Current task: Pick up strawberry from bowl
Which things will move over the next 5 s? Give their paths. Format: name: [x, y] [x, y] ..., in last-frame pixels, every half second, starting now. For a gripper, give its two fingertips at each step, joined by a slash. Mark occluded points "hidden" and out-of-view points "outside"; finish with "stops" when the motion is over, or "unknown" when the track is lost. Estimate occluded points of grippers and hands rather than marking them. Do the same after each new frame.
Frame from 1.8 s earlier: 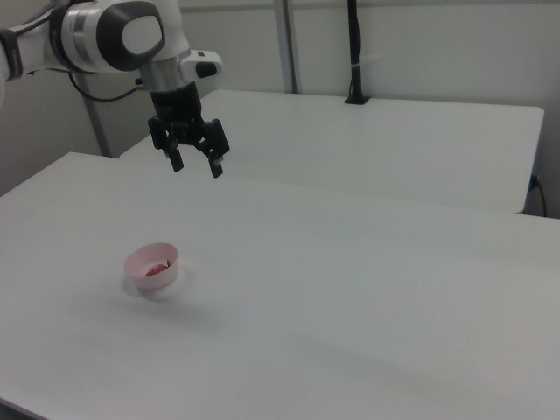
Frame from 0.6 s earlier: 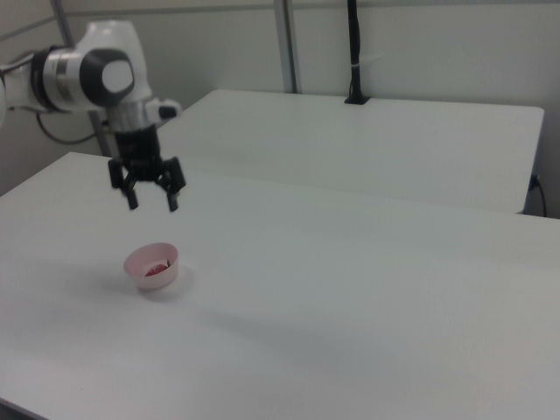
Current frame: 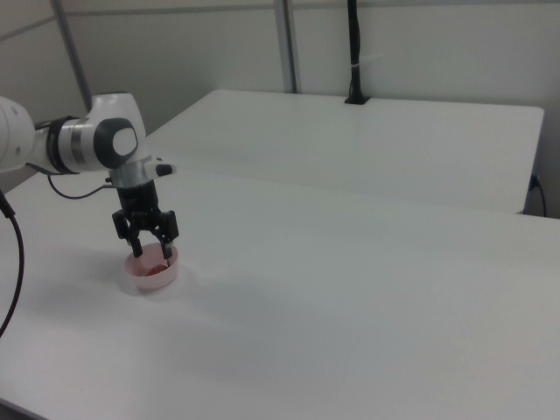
red strawberry: [157, 272] [150, 272] [142, 272] [142, 273] [145, 274] [148, 276] [149, 280] [149, 284] [152, 287] [154, 288] [157, 290]
pink bowl: [152, 266] [151, 268] [151, 270] [151, 270] [151, 269] [151, 268] [152, 274] [153, 279] [154, 281] stops
gripper: [165, 257]/[137, 256] [166, 272]/[140, 270] [161, 273]/[146, 272] [159, 272]/[149, 272] [166, 264]/[133, 262] [163, 269]/[130, 267] [160, 285]/[134, 283] [151, 286]/[144, 286] [163, 278]/[142, 278] [173, 277]/[132, 281] [171, 283]/[146, 287]

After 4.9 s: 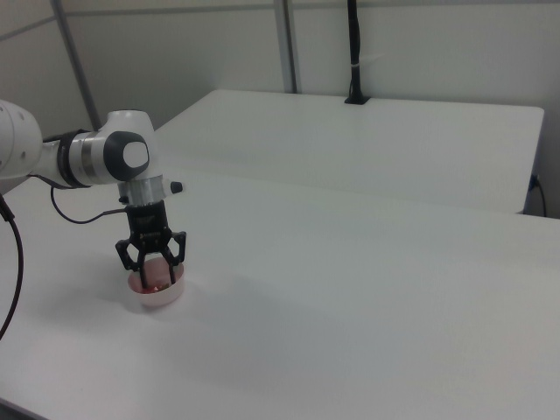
red strawberry: [157, 290] [159, 291] [160, 292] [161, 291] [162, 291] [164, 290] [165, 290] [165, 287] [165, 283] stops
gripper: [170, 282]/[143, 287] [172, 283]/[149, 288] [169, 283]/[150, 287] [169, 278]/[151, 282] [181, 274]/[145, 284] [181, 279]/[147, 289] [178, 287]/[151, 294] [174, 290]/[155, 296] [173, 288]/[156, 293] [169, 266]/[158, 269] [174, 269]/[148, 276]

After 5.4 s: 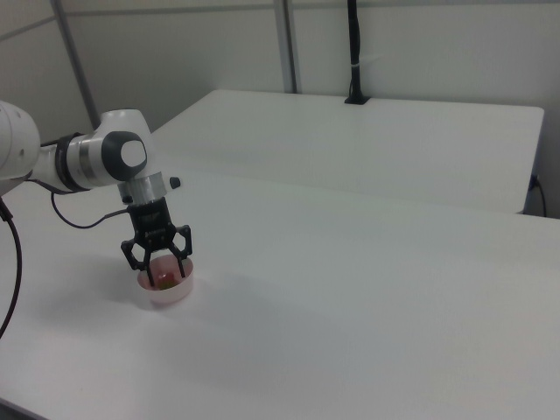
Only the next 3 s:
red strawberry: [167, 281] [169, 279] [166, 259] [163, 238] [206, 245] [261, 261] [317, 277]
gripper: [179, 276]/[151, 284] [181, 277]/[155, 285] [177, 280]/[159, 285] [167, 245]/[148, 249] [244, 221]/[226, 225] [332, 281]/[315, 283] [343, 262]/[305, 262]

